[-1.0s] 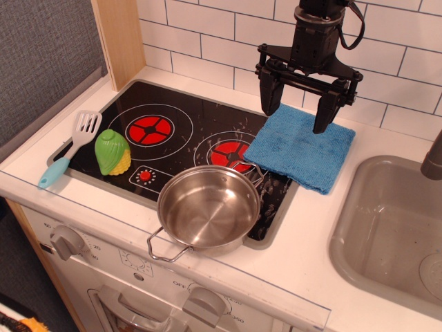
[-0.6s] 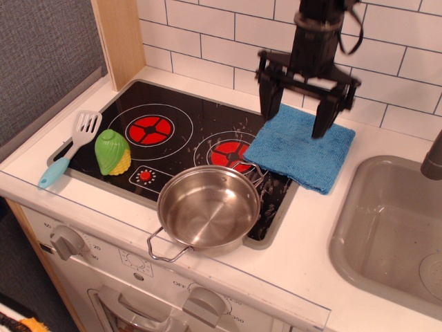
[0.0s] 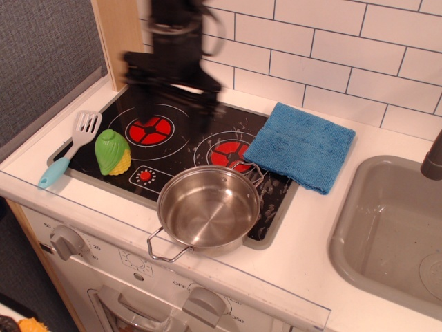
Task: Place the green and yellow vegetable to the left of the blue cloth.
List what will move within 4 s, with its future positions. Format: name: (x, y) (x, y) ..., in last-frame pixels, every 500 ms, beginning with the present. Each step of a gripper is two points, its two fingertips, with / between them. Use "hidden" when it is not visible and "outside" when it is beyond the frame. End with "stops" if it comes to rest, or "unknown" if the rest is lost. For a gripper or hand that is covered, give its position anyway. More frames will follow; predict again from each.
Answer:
green and yellow toy corn: (113, 152) (113, 152) (113, 152) (113, 152) (146, 132) (212, 93) (239, 102) stops
black robot gripper: (145, 121)/(195, 138) (81, 145)/(129, 158) (72, 160)/(117, 169) (87, 162)/(126, 169) (125, 140)/(160, 149) (193, 99)/(224, 109) (221, 103)/(252, 114) (225, 90)/(260, 103) (229, 77)/(268, 93)

